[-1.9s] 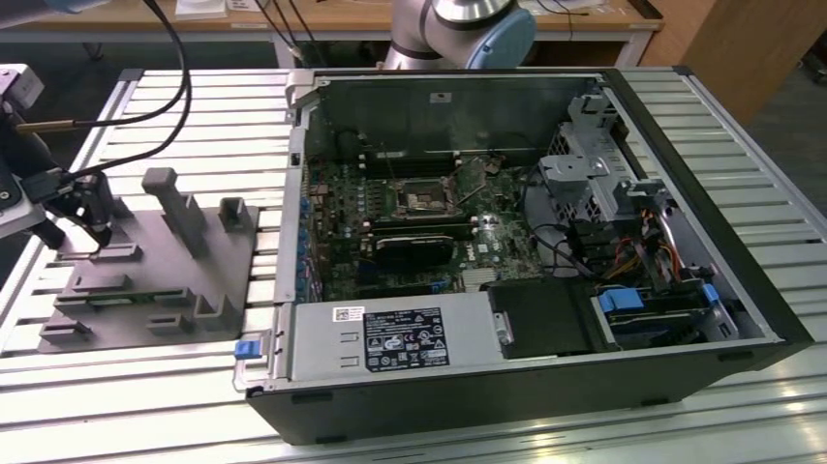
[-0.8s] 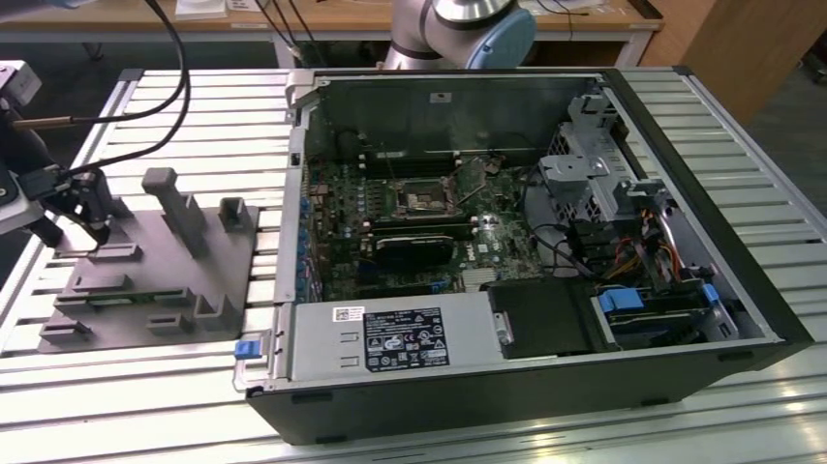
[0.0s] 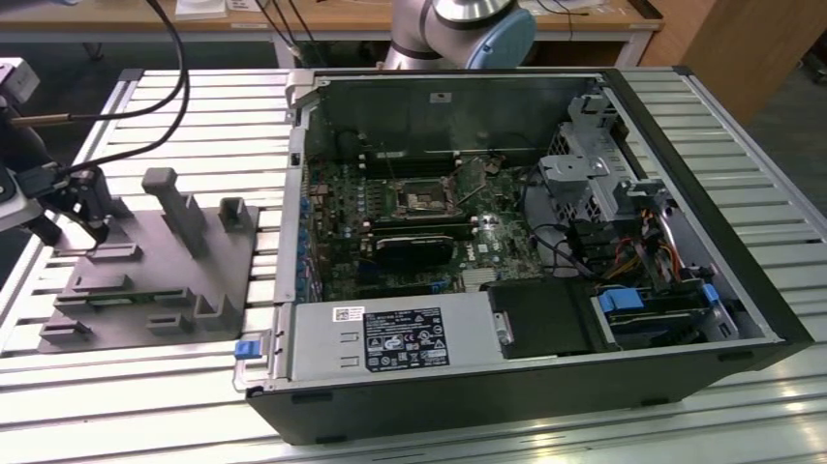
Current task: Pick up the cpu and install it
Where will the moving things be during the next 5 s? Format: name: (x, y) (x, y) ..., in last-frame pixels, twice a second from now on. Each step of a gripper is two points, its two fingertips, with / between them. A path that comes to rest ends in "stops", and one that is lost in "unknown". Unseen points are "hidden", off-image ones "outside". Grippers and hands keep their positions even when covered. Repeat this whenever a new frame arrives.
silver CPU chip: (75, 237) (73, 236) (72, 234) (70, 234) (69, 232) (67, 229) (65, 227) (64, 226) stops
gripper: (118, 278)/(79, 283) (116, 277)/(78, 282) (116, 276)/(76, 281) (115, 276)/(76, 280) (114, 275)/(74, 279) (111, 272)/(71, 277) (110, 271)/(70, 276) (109, 270)/(69, 275) stops

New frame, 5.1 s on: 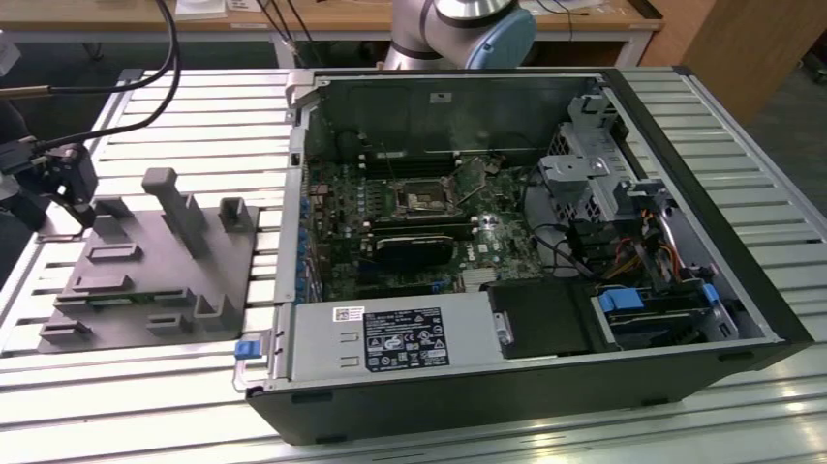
silver CPU chip: (59, 222) (58, 220) (56, 219) (54, 218) (52, 217) (48, 212) (45, 209) (42, 207) (40, 205) (37, 203) (34, 200)
gripper: (105, 266)/(64, 271) (103, 265)/(62, 270) (102, 264)/(61, 268) (101, 262)/(59, 267) (98, 261)/(57, 265) (96, 258)/(54, 263) (93, 256)/(51, 261) (91, 254)/(49, 259) (88, 251)/(45, 256) stops

